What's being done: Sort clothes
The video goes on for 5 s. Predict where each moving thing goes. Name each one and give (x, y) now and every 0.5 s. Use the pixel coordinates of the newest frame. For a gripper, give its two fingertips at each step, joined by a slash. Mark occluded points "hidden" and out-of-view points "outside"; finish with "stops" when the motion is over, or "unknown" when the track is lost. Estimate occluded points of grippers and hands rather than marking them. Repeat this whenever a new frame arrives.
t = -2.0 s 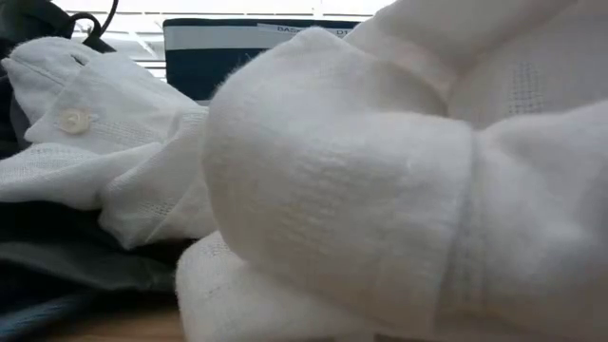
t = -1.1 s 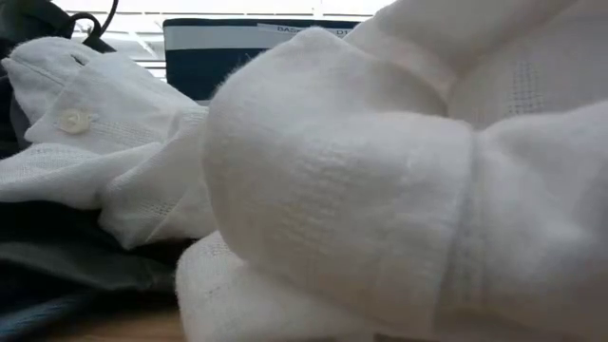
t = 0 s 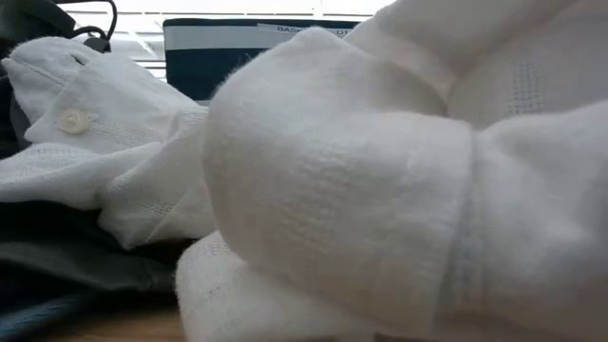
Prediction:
dark green garment: (81, 214) (81, 214) (81, 214) (81, 214) (81, 214) (81, 214) (81, 214) (81, 214) (81, 214) (81, 210) (83, 198)
navy basket with white stripe: (283, 114) (279, 114) (276, 114) (272, 114) stops
left gripper: (152, 147)/(128, 157) (147, 134)/(120, 141) (142, 120)/(111, 126) (138, 109)/(105, 114) outside outside (143, 113)/(89, 113) (143, 132)/(86, 132) (161, 100)/(115, 93) (132, 124)/(93, 123) (112, 103)/(93, 104)

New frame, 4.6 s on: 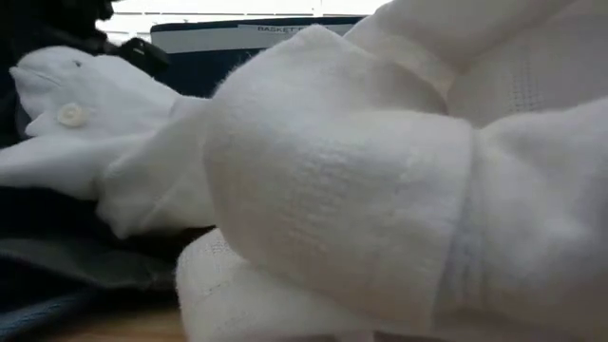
white button-up shirt: (371, 175) (372, 174) (391, 165) (397, 173) (390, 173) (383, 173) (371, 180) (361, 186) (362, 185) (364, 183) (360, 187)
dark green garment: (81, 209) (84, 195) (100, 143) (123, 90) (115, 108) (106, 125) (116, 102) (129, 76) (143, 67) (203, 33) (274, 37)
left gripper: (123, 133)/(85, 133) (109, 95)/(95, 97) outside outside outside outside outside (199, 62)/(185, 62) (219, 62)/(204, 65) outside outside

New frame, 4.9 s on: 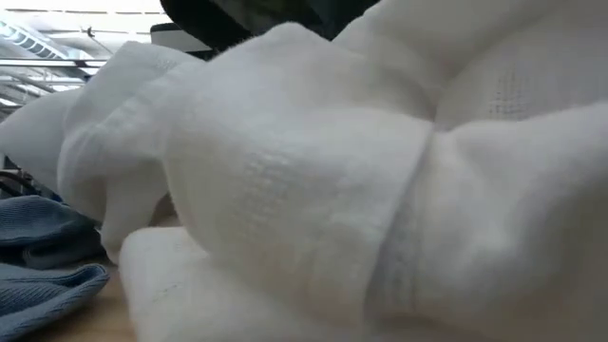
dark green garment: (275, 33) (266, 51) (256, 69) (262, 77) (268, 79) (273, 76) (288, 74) (301, 85) (304, 105) stops

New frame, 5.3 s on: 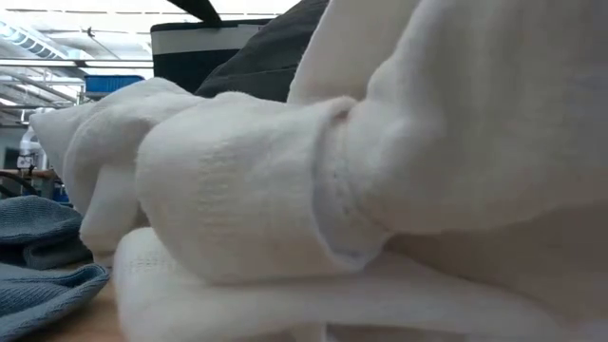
dark green garment: (304, 105) (306, 105) (306, 105) (318, 105) (313, 85) (351, 28) (343, 12) (305, 24) (315, 52) hidden hidden
left gripper: (222, 25)/(215, 28) (220, 20)/(214, 25) (217, 16)/(211, 24) (217, 13)/(212, 20) (219, 11)/(213, 19) (218, 13)/(213, 20) stops
right gripper: outside outside outside (296, 40)/(308, 44) (299, 11)/(308, 14) outside outside outside outside (290, 71)/(301, 73) (290, 88)/(311, 91)

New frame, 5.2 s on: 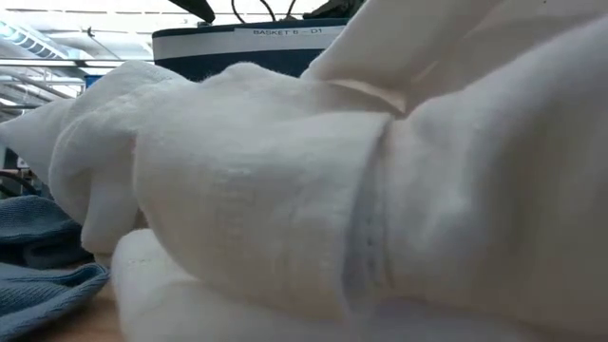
white button-up shirt: (357, 192) (357, 192) (357, 192) (357, 192) (357, 192) (357, 192) (356, 190) (354, 188) (352, 186) (347, 185) (342, 184)
left gripper: (215, 16)/(210, 23) (215, 16)/(210, 23) (214, 16)/(209, 22) (213, 15)/(208, 22) outside (244, 4)/(237, 14) (272, 25)/(254, 38) (307, 51)/(276, 68) (328, 66)/(290, 85) outside outside
right gripper: (290, 100)/(318, 103) (285, 52)/(318, 55) (313, 3)/(356, 10) outside outside outside outside outside outside outside outside

